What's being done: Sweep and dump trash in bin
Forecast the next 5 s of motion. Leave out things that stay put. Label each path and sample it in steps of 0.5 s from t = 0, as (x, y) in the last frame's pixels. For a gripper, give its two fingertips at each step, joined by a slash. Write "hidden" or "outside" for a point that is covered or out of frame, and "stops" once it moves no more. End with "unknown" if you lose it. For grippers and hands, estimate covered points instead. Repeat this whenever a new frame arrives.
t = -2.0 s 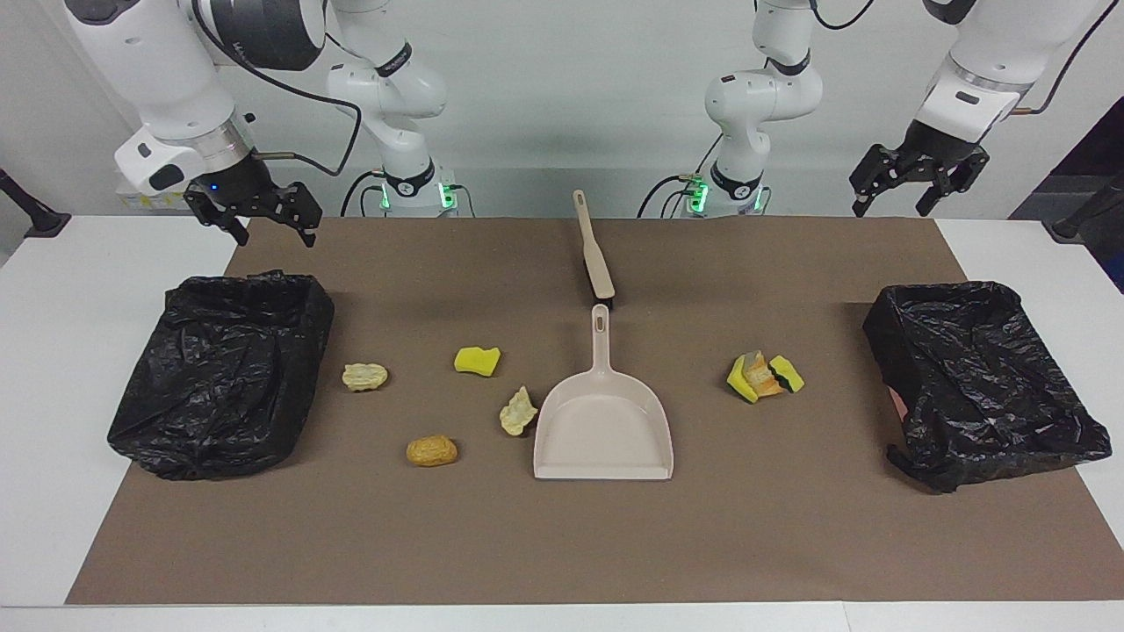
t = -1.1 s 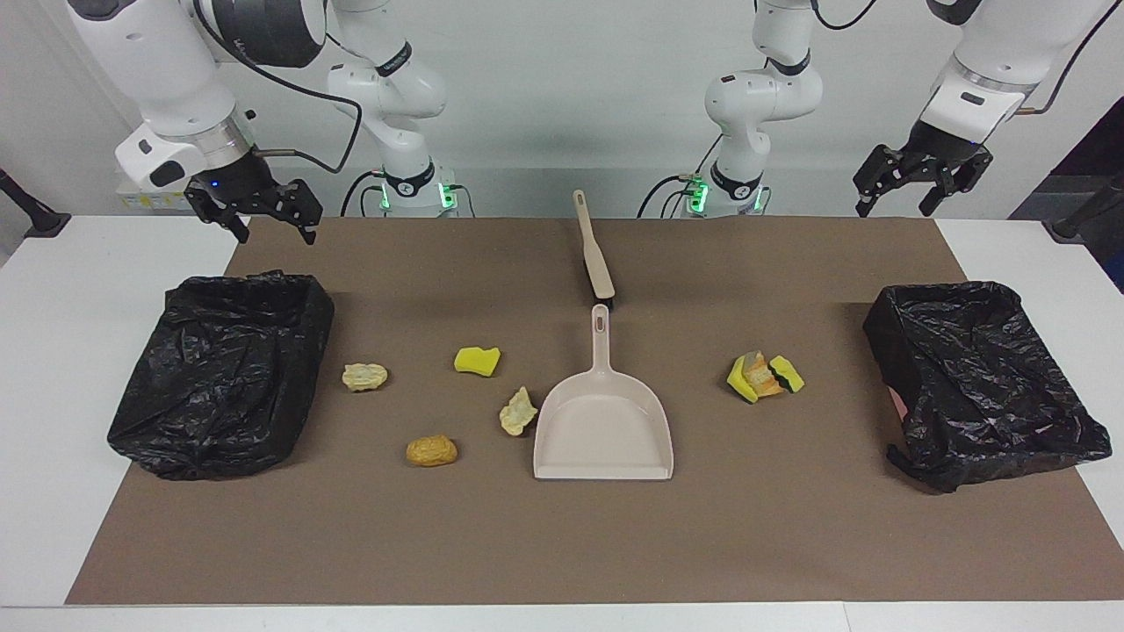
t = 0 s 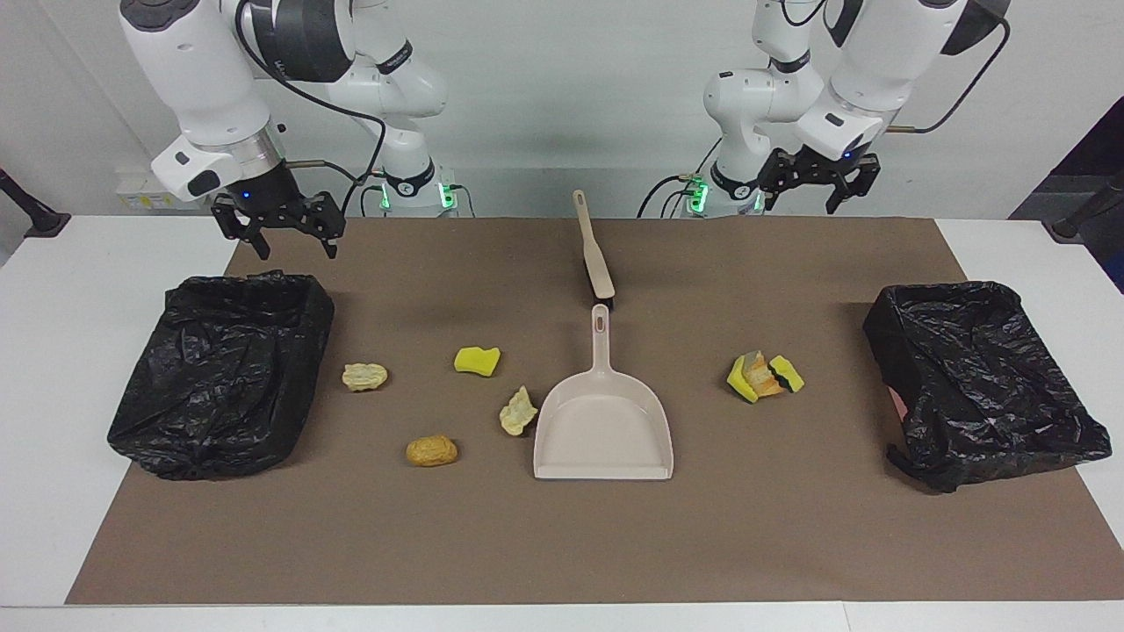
beige hand brush: (594, 253) (594, 253) (594, 253) (594, 253) (594, 253) (594, 253) (594, 253) (601, 254) (626, 261) (679, 282) (766, 310)
robot's left gripper: (769, 206)/(826, 209) (688, 208)/(741, 208) (625, 221)/(672, 219) (584, 231)/(626, 228) (570, 233)/(610, 230) (567, 229)/(606, 226) (580, 234)/(593, 233) (588, 238)/(599, 237) (612, 240)/(622, 238) (655, 245)/(666, 243) (737, 273)/(749, 269)
robot's right gripper: (269, 256)/(331, 255) (331, 267)/(390, 260) (406, 301)/(461, 292) (491, 329)/(534, 324) (545, 352)/(589, 349) (574, 360)/(617, 357) (583, 350)/(622, 348) (578, 336)/(609, 335) (584, 331)/(607, 330) (588, 332)/(605, 331) (556, 324)/(573, 320)

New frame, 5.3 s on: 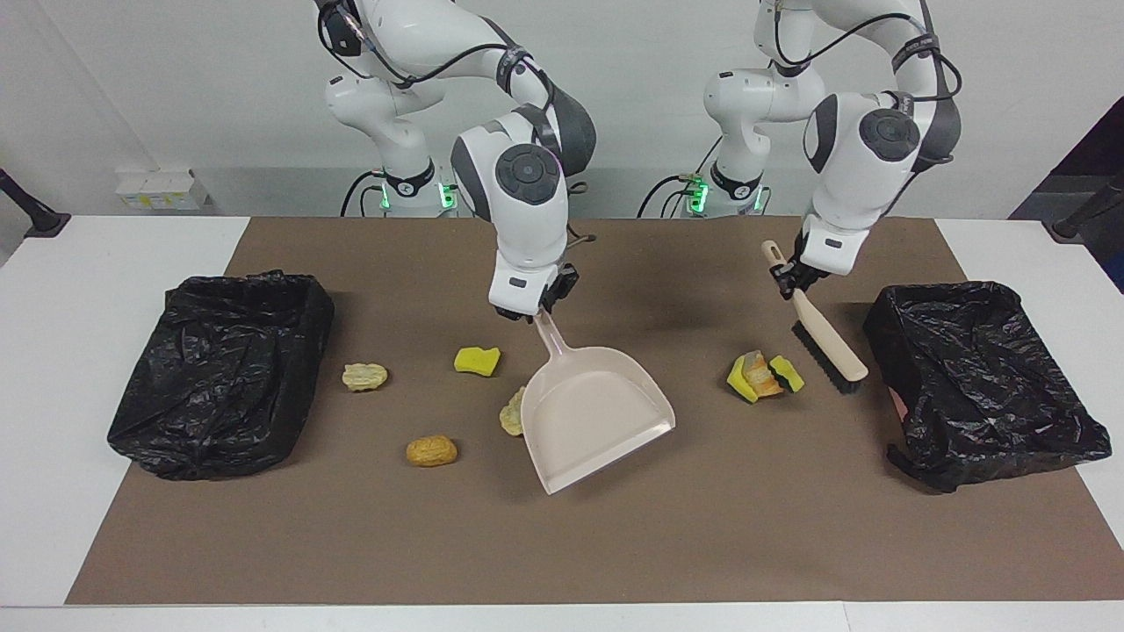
beige dustpan: (590, 407) (596, 383) (599, 360) (615, 363) (625, 366) (624, 371) (613, 373) (561, 349) (479, 327) (381, 313) (270, 315)
beige hand brush: (818, 327) (824, 359) (800, 360) (745, 362) (694, 358) (684, 345) (703, 316) (675, 285) (635, 280) (609, 284) (608, 284)
yellow-green sponge piece: (741, 379) (741, 379) (741, 379) (698, 391) (656, 393) (642, 397) (637, 401) (587, 376) (504, 354) (404, 341) (286, 342)
striped bread chunk: (760, 374) (760, 374) (760, 374) (711, 380) (660, 378) (636, 369) (625, 364) (574, 339) (494, 316) (400, 300) (294, 303)
small yellow-green sponge piece: (787, 372) (787, 372) (781, 369) (725, 365) (671, 358) (645, 349) (631, 342) (581, 315) (504, 291) (413, 276) (311, 281)
robot's left gripper: (787, 296)/(799, 292) (798, 332)/(810, 328) (779, 331)/(791, 329) (734, 330)/(746, 329) (673, 318)/(685, 319) (669, 311)/(681, 311) (689, 277)/(701, 276) (667, 243)/(679, 242) (607, 248)/(619, 248) (595, 258)/(606, 258) (591, 259)/(613, 259)
robot's right gripper: (528, 320)/(544, 312) (506, 325)/(517, 313) (511, 327)/(517, 313) (530, 341)/(532, 327) (543, 349)/(545, 335) (540, 356)/(542, 342) (524, 364)/(526, 349) (459, 344)/(460, 328) (370, 327)/(372, 311) (253, 304)/(258, 287) (125, 286)/(134, 269)

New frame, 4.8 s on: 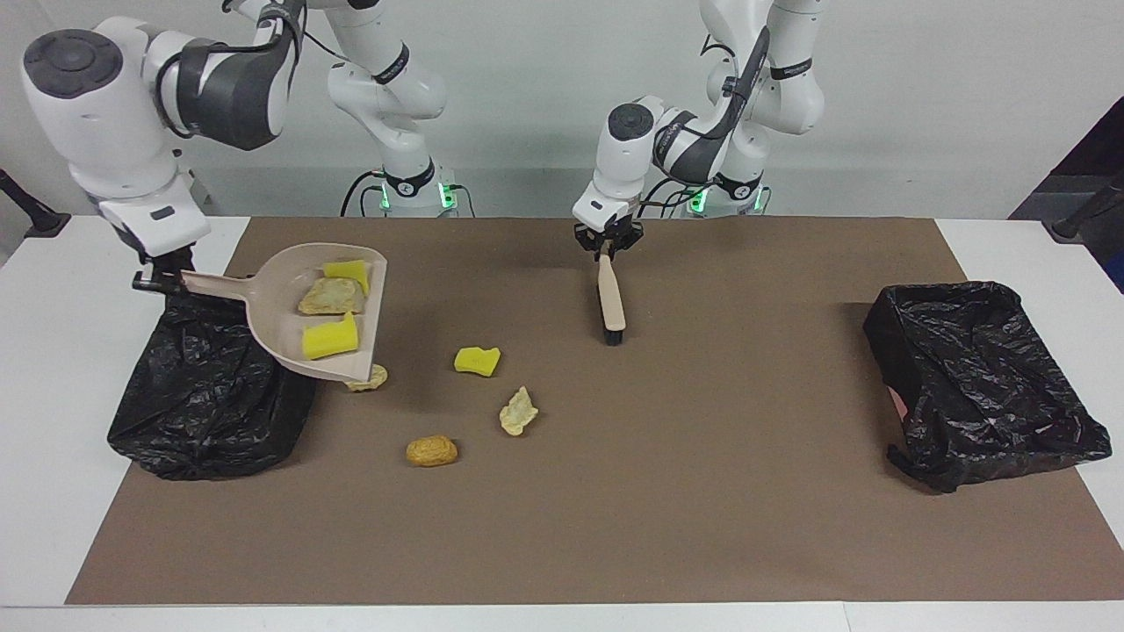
beige dustpan: (311, 309) (199, 325) (165, 336) (146, 339) (153, 340) (218, 327) (300, 328) (363, 355) (454, 380) (537, 418) (608, 445)
yellow-green sponge piece: (330, 337) (211, 352) (187, 364) (200, 375) (198, 395) (191, 406) stops
striped bread chunk: (332, 297) (227, 313) (260, 342) (275, 356) (276, 358) hidden hidden (276, 358) stops
small yellow-green sponge piece: (346, 274) (249, 294) (264, 318) (262, 317) (258, 312) hidden hidden (258, 312) stops
robot's left gripper: (595, 260)/(608, 259) (591, 267)/(632, 264) (665, 299)/(709, 297) (772, 288)/(818, 290) (827, 251)/(880, 253) (843, 235)/(902, 236) stops
robot's right gripper: (173, 293)/(180, 275) (55, 278)/(68, 262) (22, 268)/(40, 253) outside/(13, 245) (2, 263)/(18, 246) (74, 253)/(91, 238) (196, 251)/(214, 239) (317, 253)/(337, 247) (428, 277)/(447, 275) (523, 315)/(541, 313) (592, 347)/(610, 346)

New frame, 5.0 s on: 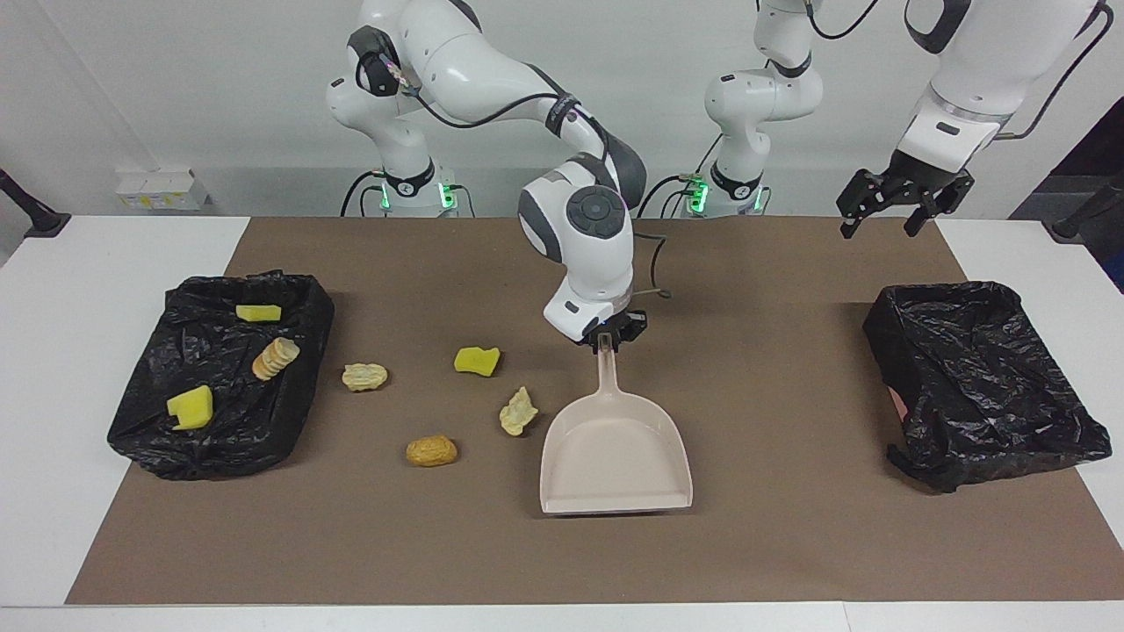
beige dustpan: (615, 448) (628, 453) (629, 453) (629, 453) (629, 453) (629, 453) (629, 453) (628, 453) (621, 457) (641, 432) (665, 392)
beige hand brush: (608, 284) (608, 284) (608, 284) (608, 284) (608, 284) (601, 282) (585, 275) (540, 263) (468, 291) (404, 313) (364, 330)
robot's left gripper: (850, 233)/(909, 231) (850, 234)/(909, 231) (857, 258)/(918, 256) (778, 323)/(836, 321) (638, 356)/(691, 356) (608, 360)/(658, 359) (593, 355)/(641, 355) (597, 359)/(630, 360) (612, 365)/(629, 366) (690, 347)/(707, 355) (738, 324)/(751, 337)
robot's right gripper: (596, 351)/(613, 349) (601, 359)/(625, 357) (591, 337)/(641, 331) (594, 267)/(638, 263) (580, 249)/(616, 247) (581, 247)/(608, 246) (573, 232)/(585, 232) (537, 218)/(550, 219) (473, 242)/(486, 245) (380, 268)/(393, 274) (370, 284)/(382, 288)

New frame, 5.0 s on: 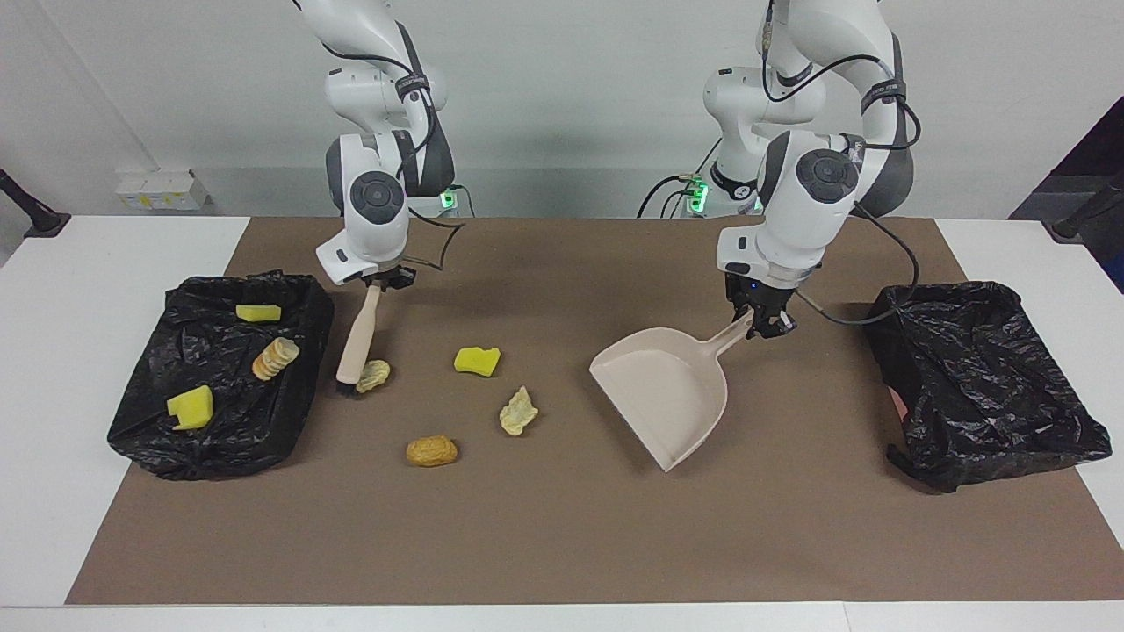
beige dustpan: (667, 388) (655, 367) (651, 370) (641, 369) (635, 371) (642, 379) (645, 387) (645, 388) (641, 385) (622, 371) (603, 359)
beige hand brush: (360, 332) (425, 355) (510, 365) (568, 345) (574, 316) (527, 318) (536, 371) (575, 356) (590, 343) (492, 376) (398, 413)
pale ridged bread piece: (371, 376) (438, 389) (529, 398) (593, 384) (619, 371) (625, 380) (629, 388) (650, 383) (666, 378) (645, 368) (626, 359)
yellow sponge piece: (476, 360) (480, 359) (534, 353) (572, 348) (584, 359) (594, 369) (597, 379) (620, 367) (638, 356) (619, 348) (601, 336)
pale crusty bread chunk: (518, 413) (520, 413) (545, 420) (591, 426) (599, 425) (599, 425) (599, 425) (621, 416) (637, 405) (615, 389) (594, 375)
robot's left gripper: (739, 322)/(751, 335) (728, 313)/(738, 325) (722, 312)/(732, 324) (705, 311)/(715, 323) (704, 315)/(714, 327) (710, 317)/(721, 329) (706, 321)/(718, 331) (706, 321)/(718, 332) (706, 322)/(717, 332) (694, 318)/(704, 329) (679, 312)/(687, 325)
robot's right gripper: (371, 286)/(384, 289) (431, 309)/(444, 310) (500, 320)/(512, 319) (560, 302)/(572, 299) (561, 269)/(574, 266) (506, 269)/(520, 267) (509, 323)/(522, 321) (553, 324)/(564, 317) (553, 309)/(563, 302) (462, 327)/(475, 322) (375, 356)/(390, 357)

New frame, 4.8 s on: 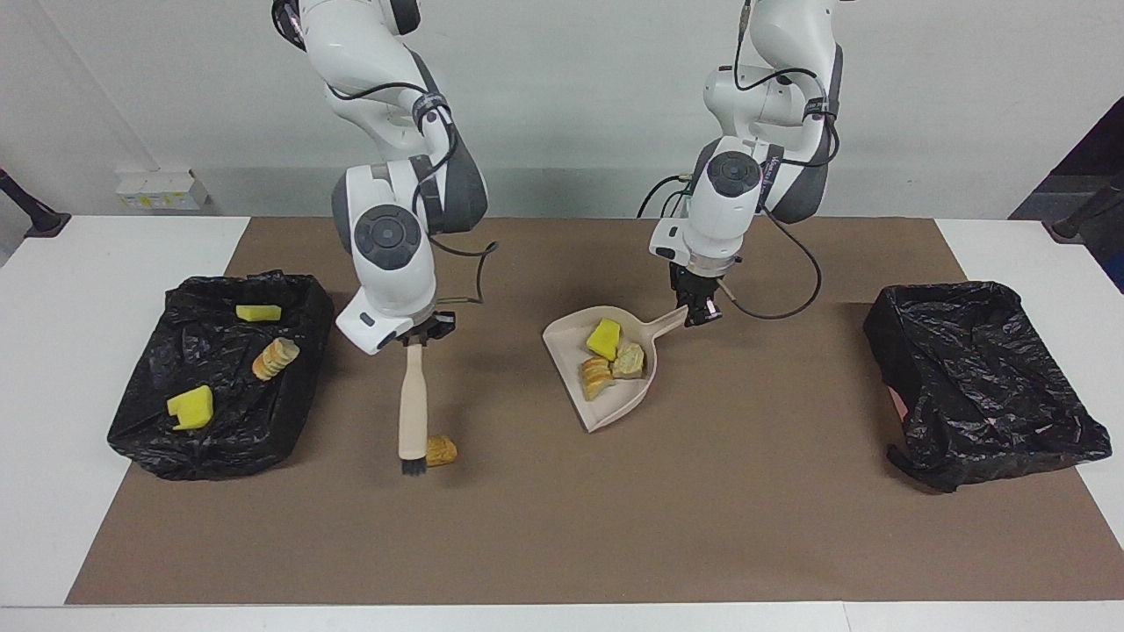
beige dustpan: (604, 360) (600, 359) (597, 363) (597, 363) (622, 374) (655, 386) (712, 388) (820, 375) (940, 361) (1036, 347) (1064, 337)
beige hand brush: (413, 400) (384, 432) (489, 414) (554, 375) (542, 340) (542, 310) (584, 290) (604, 275) (606, 265) stops
pale ridged bread piece: (627, 360) (623, 358) (622, 360) (610, 347) (629, 354) (658, 365) (709, 366) (805, 353) (915, 341) (1010, 325) (1048, 314)
yellow sponge piece: (604, 337) (597, 336) (593, 339) (578, 334) (593, 349) (620, 364) (669, 368) (767, 363) (877, 357) (967, 343) (1001, 334)
pale crusty bread chunk: (595, 376) (592, 374) (588, 379) (594, 366) (613, 376) (639, 390) (695, 394) (800, 387) (915, 378) (1011, 362) (1043, 355)
brown bread roll: (432, 451) (439, 450) (526, 438) (595, 401) (642, 403) (682, 414) (745, 414) (858, 397) (981, 381) (1081, 366) (1106, 363)
robot's left gripper: (681, 313)/(689, 325) (673, 310)/(682, 322) (669, 310)/(678, 322) (667, 309)/(677, 320) (684, 315)/(695, 326) (712, 318)/(725, 329) (757, 312)/(772, 322) (847, 284)/(865, 291) (943, 263)/(962, 268) (1046, 246)/(1069, 251) (1107, 229)/outside
robot's right gripper: (405, 343)/(420, 343) (382, 376)/(396, 376) (460, 366)/(473, 362) (519, 332)/(529, 325) (502, 302)/(514, 294) (504, 264)/(517, 259) (568, 246)/(580, 243) (597, 233)/(608, 233) (592, 225)/(610, 224) (577, 221)/(621, 220) (546, 236)/(596, 229)

